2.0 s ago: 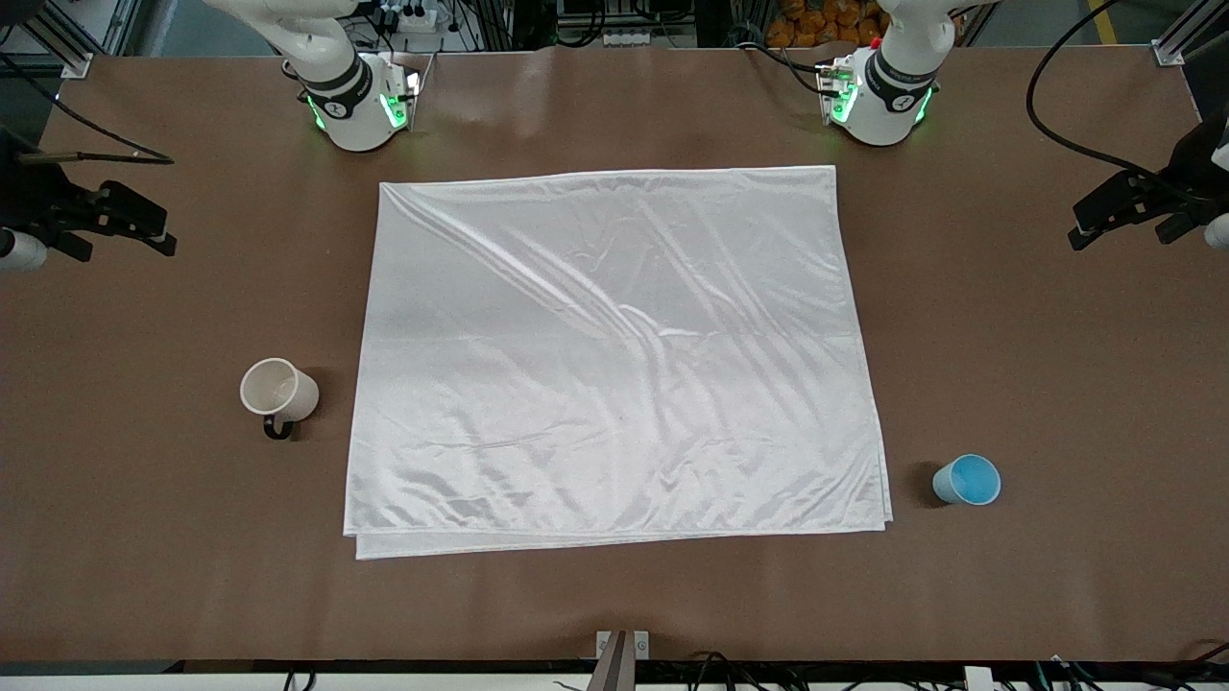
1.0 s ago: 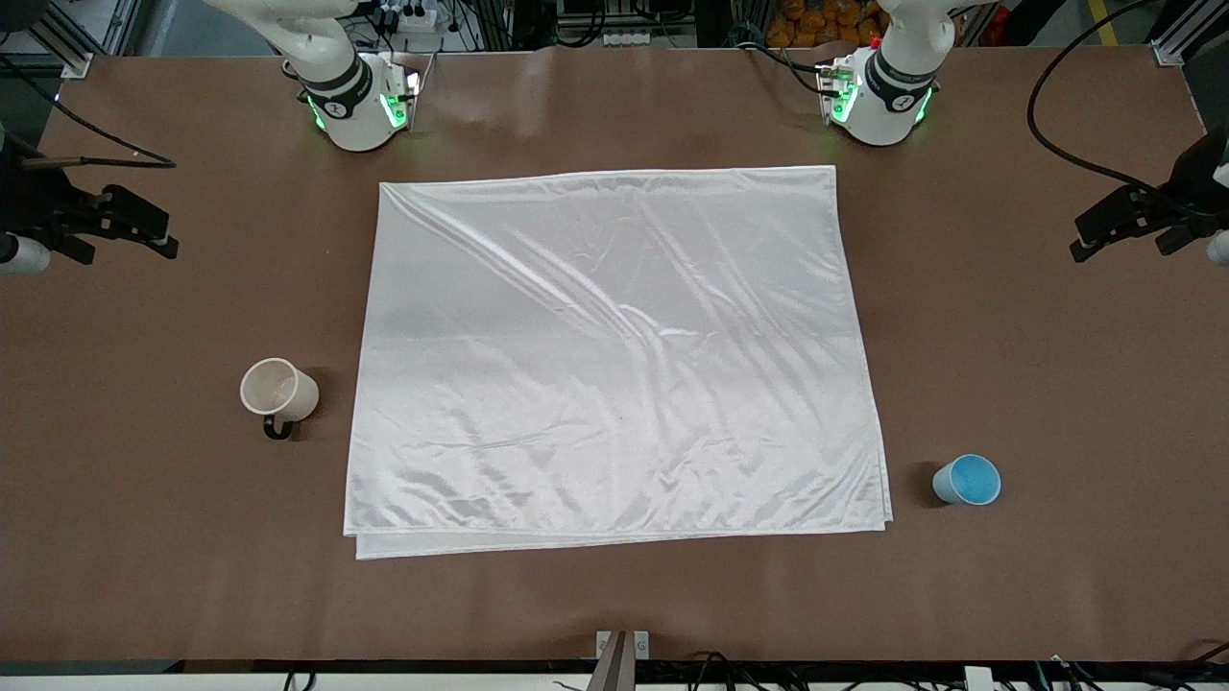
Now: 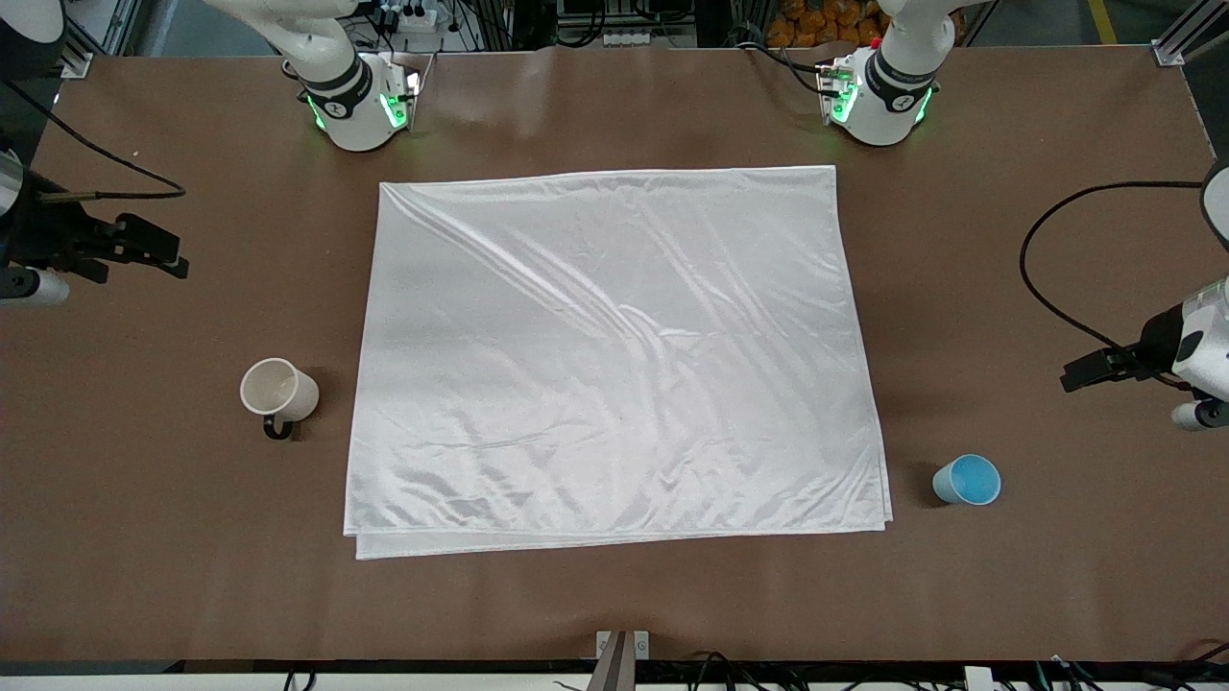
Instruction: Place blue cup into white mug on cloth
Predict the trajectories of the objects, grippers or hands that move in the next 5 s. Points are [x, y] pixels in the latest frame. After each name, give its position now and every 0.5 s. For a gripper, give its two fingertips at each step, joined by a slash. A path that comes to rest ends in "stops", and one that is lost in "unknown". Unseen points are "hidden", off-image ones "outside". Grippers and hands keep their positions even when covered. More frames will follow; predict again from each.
blue cup: [966, 480] [966, 480] [966, 480] [966, 480] [966, 480] [966, 480] [966, 480] [969, 481] [985, 482] [1011, 471] [1025, 450]
robot's left gripper: [1068, 386]/[1133, 374] [1021, 431]/[1076, 417] [999, 445]/[1051, 432] [984, 468]/[1035, 456] [978, 475]/[1027, 464] [979, 477]/[1001, 472] [986, 477]/[988, 477] [981, 479]/[983, 478] [999, 488]/[1002, 488] [1025, 477]/[1028, 476] [1049, 453]/[1052, 452]
robot's right gripper: [110, 275]/[183, 270] [131, 304]/[201, 300] [145, 339]/[209, 338] [161, 368]/[221, 369] [173, 389]/[229, 392] [201, 417]/[254, 422] [227, 420]/[277, 425] [247, 416]/[295, 420] [265, 417]/[287, 419] [275, 418]/[285, 419] [281, 419]/[292, 419]

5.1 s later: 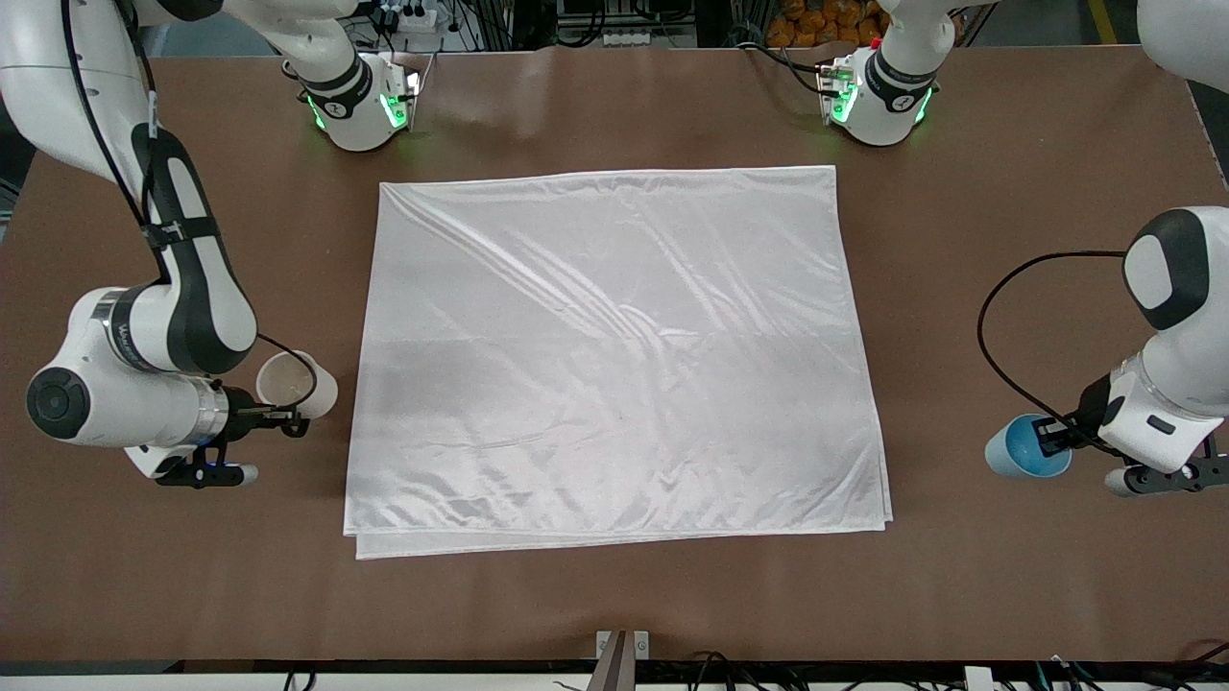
white mug: [298, 388] [389, 371] [474, 356] [525, 348] [563, 343] [583, 342] stops
blue cup: [1027, 445] [1016, 432] [1002, 422] [971, 416] [914, 405] [874, 395] [824, 387] [772, 378] [706, 352] [650, 329] [614, 318]
robot's left gripper: [1046, 450]/[1049, 450] [1029, 427]/[1032, 427] [1025, 425]/[1028, 425] [987, 422]/[990, 422] [928, 411]/[931, 411] [897, 405]/[899, 405] [839, 394]/[842, 395] [790, 385]/[793, 385] [711, 355]/[714, 355] [679, 338]/[681, 338] [639, 316]/[641, 317]
robot's right gripper: [286, 418]/[296, 418] [365, 410]/[376, 411] [462, 387]/[473, 389] [514, 380]/[524, 382] [554, 365]/[564, 367] [574, 367]/[584, 369] [573, 368]/[593, 372] [550, 373]/[595, 385] [477, 416]/[528, 429] [412, 441]/[464, 450] [319, 461]/[371, 464]

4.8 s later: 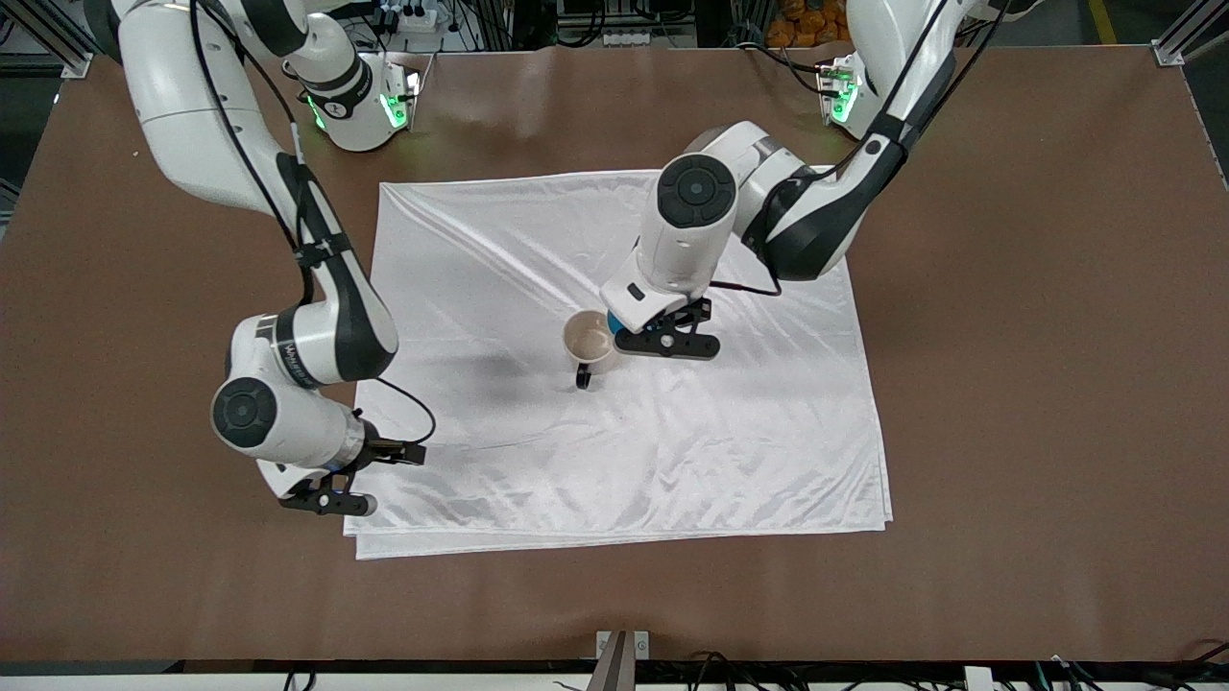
blue cup: [626, 319] [597, 317] [592, 322] [590, 334] stops
robot's left gripper: [654, 327]/[657, 327] [623, 318]/[625, 318] [614, 321]/[616, 321] [610, 333]/[612, 333] [603, 333]/[619, 333] [582, 338]/[636, 339] [648, 363]/[713, 355] [800, 383]/[868, 361] [926, 384]/[995, 355] [998, 385]/[1068, 355] [1023, 376]/[1091, 345]
robot's right gripper: [363, 453]/[415, 459] [291, 462]/[343, 463] [243, 462]/[294, 464] [208, 448]/[262, 450] [149, 386]/[210, 386] [95, 315]/[164, 313] [67, 254]/[142, 248] [56, 255]/[141, 250] [48, 256]/[134, 252] [30, 261]/[118, 258] [36, 267]/[124, 264]

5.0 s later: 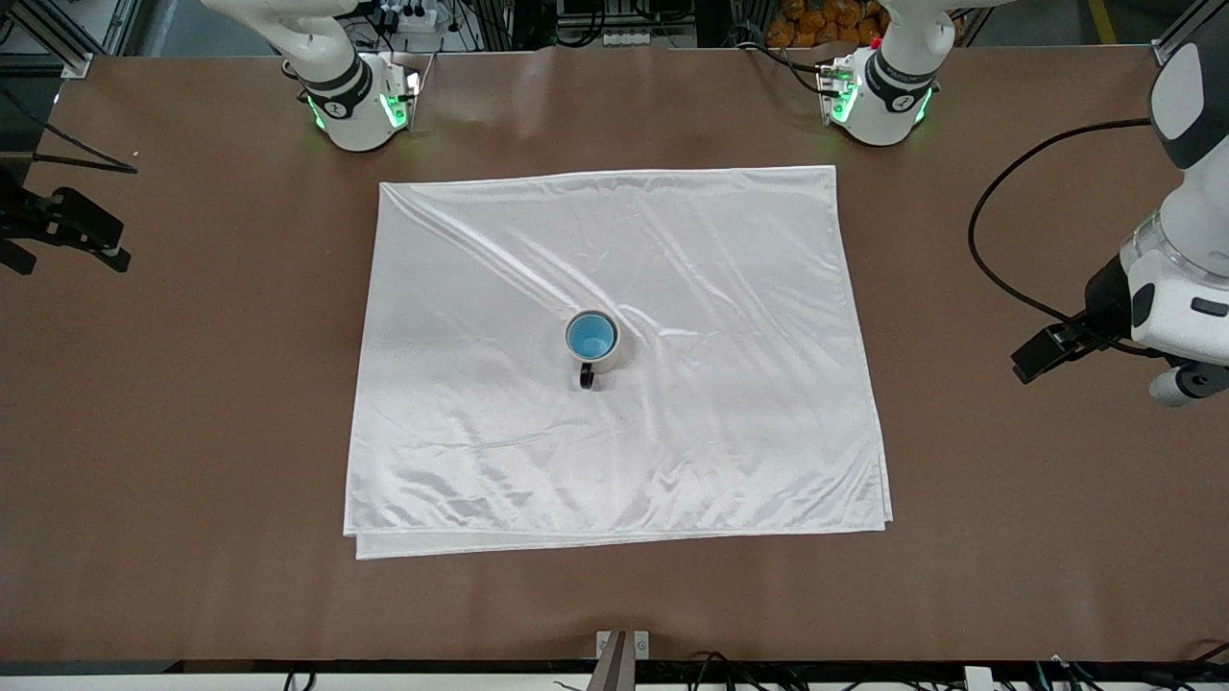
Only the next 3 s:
robot's left gripper: [1023, 376]/[1091, 345] [1051, 356]/[1118, 328] [1047, 324]/[1119, 302] [1045, 319]/[1120, 303] [1044, 319]/[1119, 303] [1043, 307]/[1121, 296] [1048, 304]/[1128, 295]
robot's right gripper: [36, 267]/[124, 264] [32, 267]/[119, 266] [51, 259]/[134, 261] [65, 255]/[146, 256] stops

